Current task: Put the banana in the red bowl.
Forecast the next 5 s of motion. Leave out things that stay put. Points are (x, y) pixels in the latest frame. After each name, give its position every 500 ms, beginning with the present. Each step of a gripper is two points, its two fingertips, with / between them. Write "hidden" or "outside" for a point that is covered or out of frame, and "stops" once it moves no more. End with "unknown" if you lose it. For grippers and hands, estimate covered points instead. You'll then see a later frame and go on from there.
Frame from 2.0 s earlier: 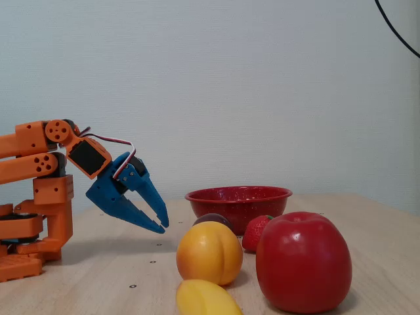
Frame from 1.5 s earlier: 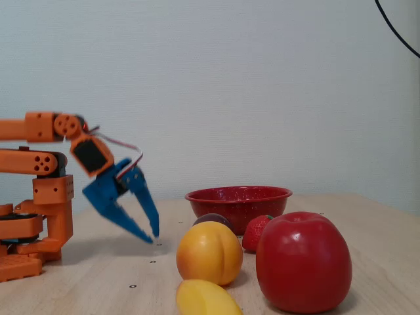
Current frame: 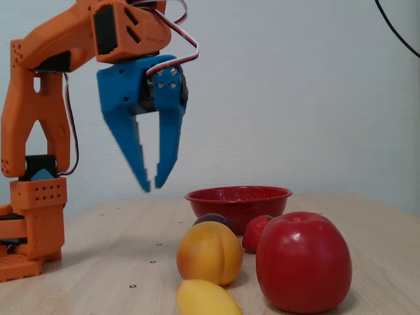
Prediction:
yellow banana: (208, 302) (208, 302) (208, 302) (208, 302) (208, 302) (208, 302) (208, 302) (208, 302) (205, 302) (198, 301) (186, 298)
blue robot gripper: (148, 191)/(158, 187) (139, 228)/(186, 222) (117, 282)/(261, 224) (119, 305)/(282, 271) (133, 314)/(304, 294) (152, 314)/(321, 303) (157, 314)/(317, 312) (160, 314)/(302, 314) (161, 314)/(282, 314) (162, 314)/(264, 314) (156, 314)/(238, 314)

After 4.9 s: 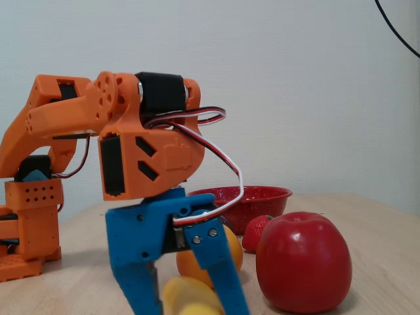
yellow banana: (192, 301) (150, 209) (187, 77) (178, 99) (197, 138) (224, 166) (245, 184) (234, 188) (229, 189) stops
blue robot gripper: (162, 314)/(249, 314) (152, 215)/(228, 224) (194, 108)/(240, 85) (177, 114)/(207, 98) (199, 151)/(221, 133) (226, 178)/(246, 162) (231, 179)/(256, 155) (230, 150)/(242, 138) (219, 140)/(223, 134) (195, 178)/(199, 171) (181, 207)/(185, 200)

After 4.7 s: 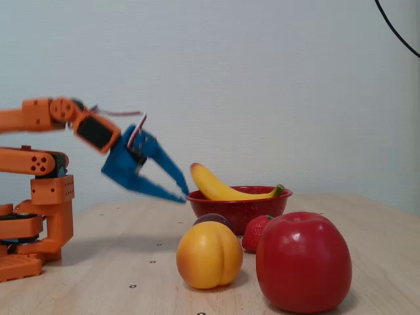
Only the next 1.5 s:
blue robot gripper: (184, 201)/(188, 194) (179, 211)/(183, 204) (174, 220)/(178, 213) (169, 229)/(173, 222)

